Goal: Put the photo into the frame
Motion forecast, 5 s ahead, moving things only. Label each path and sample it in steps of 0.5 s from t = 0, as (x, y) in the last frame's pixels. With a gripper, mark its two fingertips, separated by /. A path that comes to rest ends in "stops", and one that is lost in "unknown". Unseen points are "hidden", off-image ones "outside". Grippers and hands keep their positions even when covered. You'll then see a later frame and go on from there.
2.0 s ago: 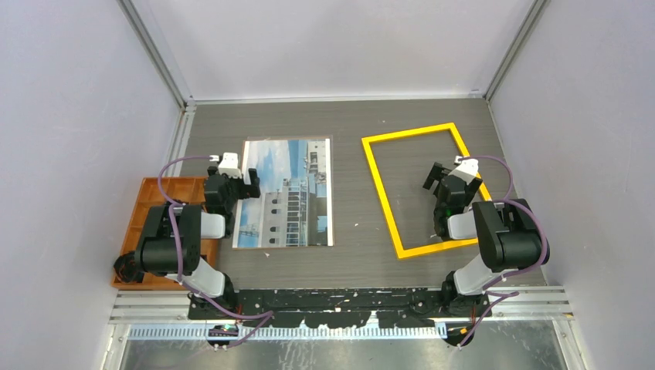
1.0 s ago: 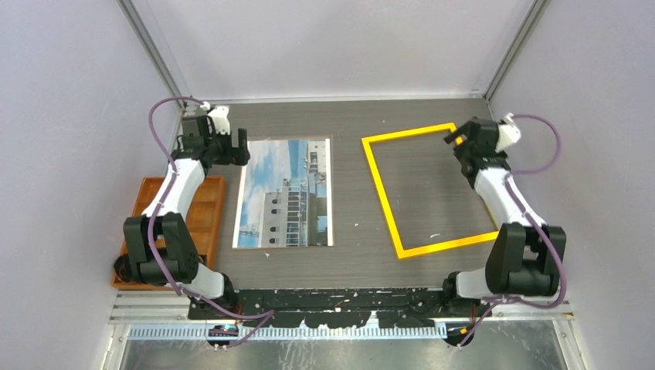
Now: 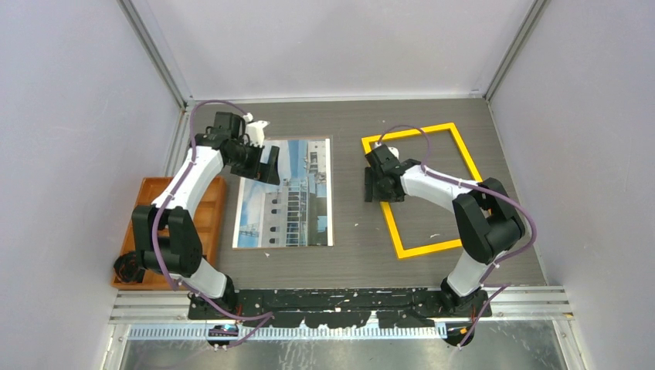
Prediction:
yellow wooden picture frame: (429, 189) (420, 192) (381, 172) (345, 164) (325, 160) (328, 159) (338, 159) (361, 161) (387, 164) (386, 169) (379, 177)
robot's left gripper: (255, 176)/(279, 182) (254, 173)/(278, 180) (257, 177)/(281, 183) (263, 166)/(286, 169) (269, 158)/(292, 161) (285, 150)/(309, 158) (306, 147)/(330, 159) (310, 150)/(333, 162) (302, 172)/(324, 186) (311, 170)/(334, 184) (318, 187)/(337, 200)
robot's right gripper: (371, 199)/(391, 199) (373, 203)/(378, 203) (335, 163)/(341, 164) (308, 143)/(312, 147) (297, 133)/(301, 137) (299, 125)/(311, 137) (322, 128)/(335, 135) (357, 134)/(366, 136) (393, 140)/(401, 144) (397, 149)/(405, 153) (399, 169)/(407, 172)

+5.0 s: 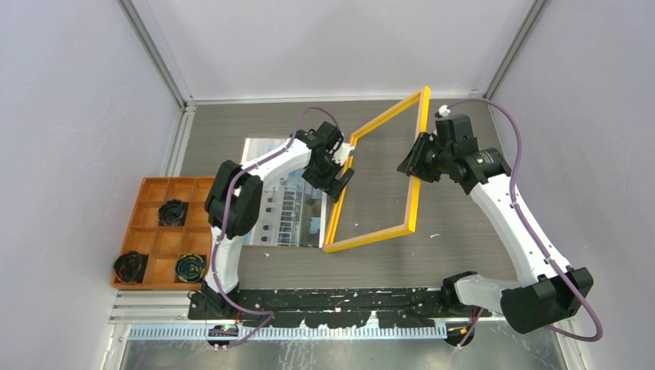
yellow wooden picture frame: (379, 177) (374, 182) (378, 188) (380, 194) (379, 195) (378, 200) (379, 201) (386, 203) (394, 206) stops
robot's left gripper: (318, 187)/(337, 200) (319, 190)/(334, 201) (321, 193)/(331, 201) (321, 194)/(330, 200) (321, 193)/(330, 200) (321, 193)/(330, 201) (321, 194)/(330, 201) (332, 197)/(340, 204) (332, 185)/(347, 197) (211, 139)/(238, 141) (210, 156)/(232, 158)
robot's right gripper: (399, 169)/(407, 172) (399, 180)/(408, 183) (414, 193)/(425, 197) (420, 208)/(430, 211) (414, 210)/(429, 215) (411, 207)/(433, 215) (415, 200)/(436, 209) (411, 193)/(427, 201) (400, 185)/(421, 198) (345, 131)/(363, 149) (306, 157)/(327, 166)

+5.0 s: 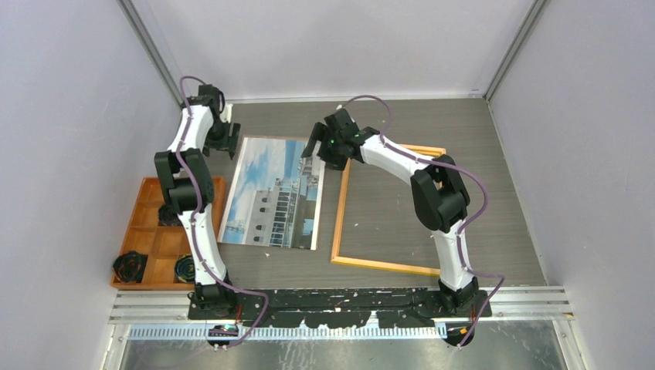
clear plastic sheet: (274, 191) (274, 191) (274, 191) (274, 191) (273, 188) (273, 186) (275, 187) (291, 187) (357, 195) (388, 202) (388, 208)
robot's left gripper: (210, 155)/(232, 157) (221, 166)/(239, 170) (227, 167)/(243, 172) (228, 167)/(242, 172) (228, 167)/(241, 173) (229, 168)/(242, 173) (226, 167)/(244, 174) (221, 155)/(246, 164) (273, 162)/(295, 178) (322, 172)/(338, 185) (335, 182)/(345, 189)
robot's right gripper: (305, 156)/(327, 165) (317, 167)/(335, 175) (313, 167)/(327, 173) (310, 167)/(323, 173) (300, 152)/(312, 159) (293, 153)/(303, 159) (300, 166)/(300, 166) (342, 159)/(342, 159) (412, 178)/(412, 178) (422, 185)/(422, 185) (423, 190)/(423, 190)

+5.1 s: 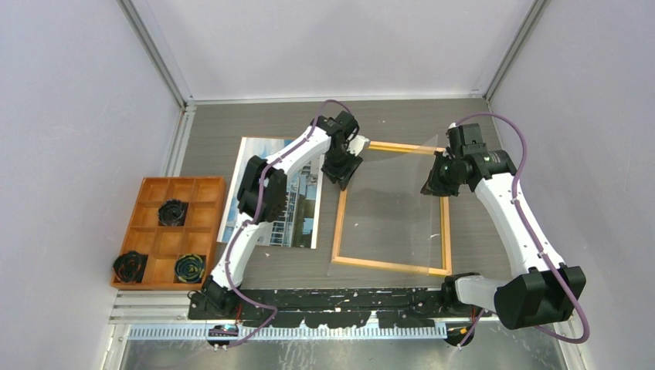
clear plastic sheet: (388, 208) (385, 208) (382, 203) (379, 188) (381, 179) (386, 184) (384, 191) stops
robot's left gripper: (336, 183)/(345, 189) (338, 188)/(344, 192) (340, 177)/(345, 180) (310, 152)/(332, 162) (288, 161)/(311, 168) (292, 169)/(314, 178) (299, 169)/(320, 180) (304, 168)/(324, 180) (304, 170)/(323, 183) (301, 172)/(320, 186) (306, 176)/(324, 191)
robot's right gripper: (423, 192)/(423, 192) (421, 193)/(421, 193) (416, 186)/(416, 186) (409, 167)/(409, 167) (415, 155)/(416, 155) (419, 164)/(419, 164) (419, 174)/(419, 174) (426, 178)/(426, 178) (425, 176)/(425, 176) (422, 170)/(422, 170) (422, 176)/(422, 176)

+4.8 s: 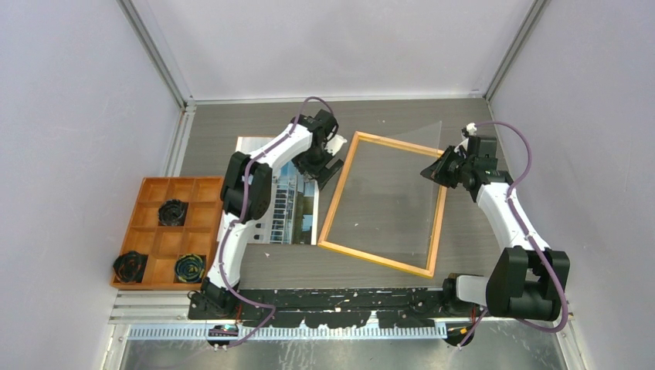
robot's left gripper: (304, 174)/(322, 189) (308, 176)/(325, 192) (312, 177)/(329, 194) (312, 177)/(328, 194) (311, 176)/(327, 194) (302, 169)/(320, 186) (298, 166)/(317, 182) (257, 141)/(281, 152) (216, 155)/(241, 162) (220, 166)/(244, 174) (226, 174)/(246, 182)
robot's right gripper: (423, 174)/(423, 174) (423, 176)/(423, 176) (422, 175)/(422, 175) (421, 175)/(421, 175) (416, 177)/(426, 185) (417, 176)/(439, 191) (421, 174)/(444, 190) (343, 144)/(369, 153) (308, 164)/(331, 169) (312, 160)/(334, 167) (309, 156)/(327, 166)

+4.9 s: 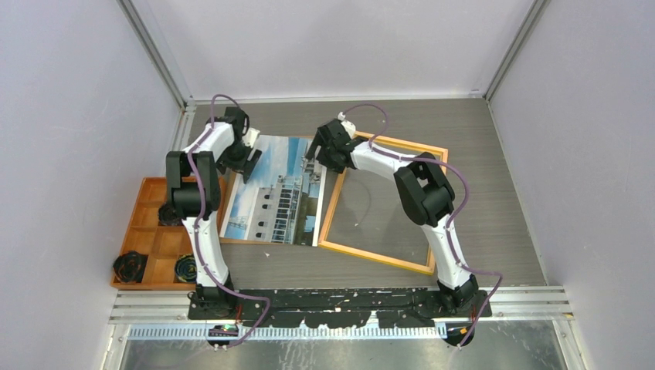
photo of building and sky: (277, 189) (277, 189) (276, 187) (275, 186) (297, 177) (420, 120) (432, 180) (402, 199) (386, 203) stops
robot's left gripper: (225, 174)/(245, 181) (227, 173)/(246, 182) (227, 173)/(246, 182) (227, 172)/(246, 181) (219, 158)/(244, 168) (224, 152)/(250, 163) (233, 154)/(258, 166) stops
robot's right gripper: (309, 158)/(329, 167) (310, 155)/(326, 165) (301, 151)/(314, 160) (305, 156)/(308, 158) (322, 146)/(322, 146) (441, 95)/(441, 95) (424, 140)/(424, 140) (364, 158)/(364, 158) (354, 167)/(355, 167) (375, 159)/(375, 159) (381, 159)/(381, 159)

